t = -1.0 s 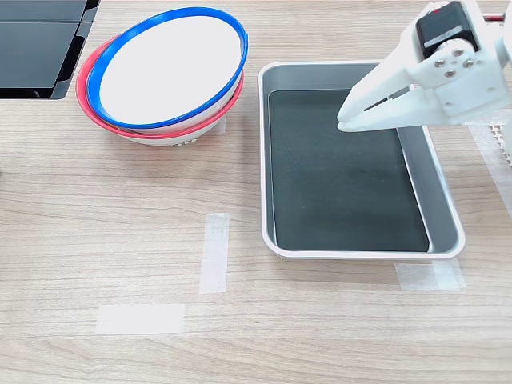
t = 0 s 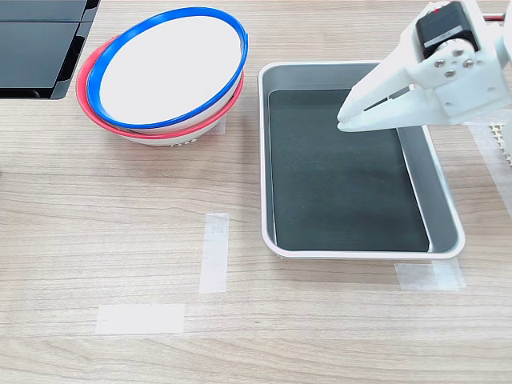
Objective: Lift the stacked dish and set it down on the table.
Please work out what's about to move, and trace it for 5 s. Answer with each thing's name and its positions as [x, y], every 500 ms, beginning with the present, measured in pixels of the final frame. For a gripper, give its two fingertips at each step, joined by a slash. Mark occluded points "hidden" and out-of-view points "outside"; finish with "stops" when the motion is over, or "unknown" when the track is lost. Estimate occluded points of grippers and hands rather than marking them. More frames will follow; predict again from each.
white dish with blue rim: [167, 71] [167, 71] [167, 71] [167, 71] [167, 71] [162, 65] [120, 130] [109, 194] [126, 246] [130, 246] [131, 246]
white robot gripper: [338, 119]/[338, 127] [338, 119]/[338, 127] [330, 84]/[338, 93] [244, 45]/[276, 62] [217, 46]/[247, 67] [229, 47]/[242, 64] [212, 96]/[225, 112] [208, 150]/[222, 163] [218, 199]/[232, 207] [215, 193]/[238, 197] [267, 106]/[274, 113]

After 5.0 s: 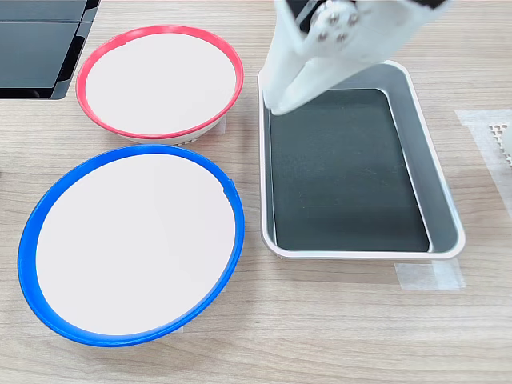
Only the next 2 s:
white robot gripper: [267, 106]/[274, 113] [306, 84]/[306, 94] [329, 115]/[328, 124] [338, 123]/[338, 131] [338, 123]/[338, 132]

